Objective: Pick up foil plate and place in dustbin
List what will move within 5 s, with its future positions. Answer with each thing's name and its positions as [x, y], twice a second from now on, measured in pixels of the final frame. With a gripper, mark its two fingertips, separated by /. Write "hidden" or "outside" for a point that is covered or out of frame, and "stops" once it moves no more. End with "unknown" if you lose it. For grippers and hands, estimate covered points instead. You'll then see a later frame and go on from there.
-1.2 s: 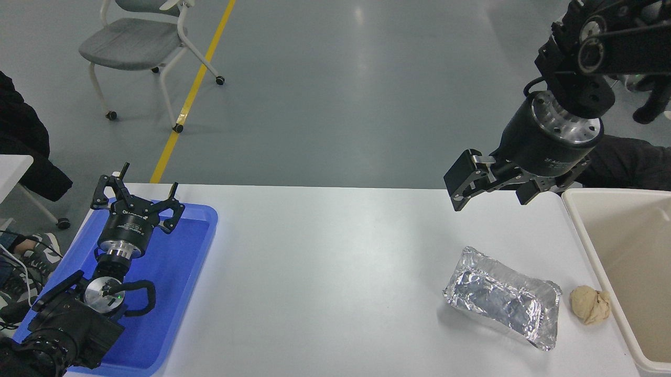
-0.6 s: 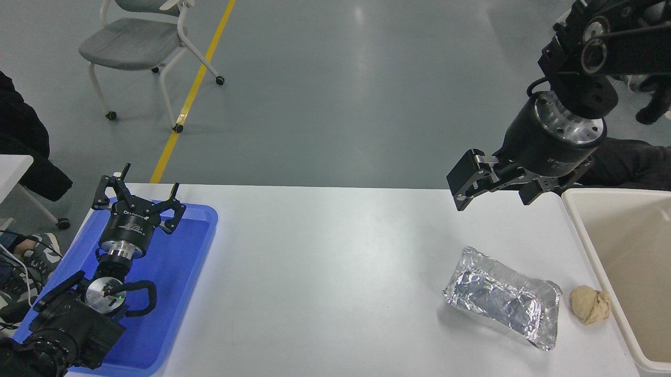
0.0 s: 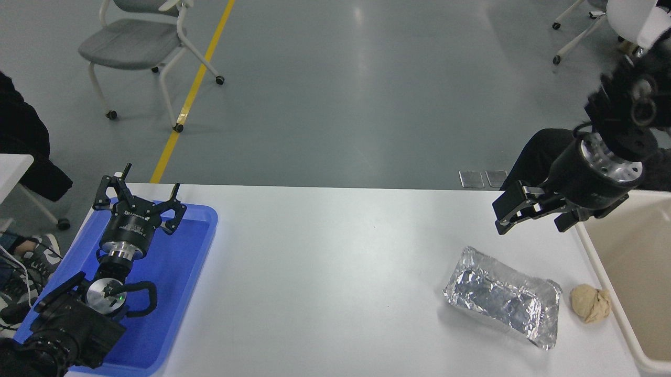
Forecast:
crumpled silver foil tray: [502, 297] [502, 297] [502, 297] [502, 297] [502, 297] [503, 298] [511, 298] [555, 259] [580, 220] [621, 194] [668, 188]
robot's right gripper: [503, 227]/[559, 224] [548, 285]/[598, 287] [567, 291]/[617, 298] [545, 296]/[591, 307] [535, 310]/[575, 322] [551, 324]/[551, 324] [559, 318]/[559, 318] [613, 276]/[613, 276] [654, 210]/[654, 210] outside outside

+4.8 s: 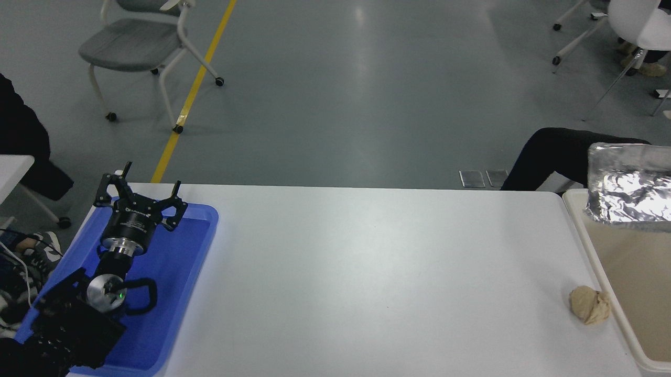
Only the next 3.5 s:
crumpled silver foil tray: [667, 186] [670, 191] [670, 228] [655, 295] hidden hidden hidden hidden
robot's right gripper: outside outside outside outside [669, 235]/outside [586, 210]/[633, 227] [539, 215]/[591, 218] [485, 215]/[539, 212]

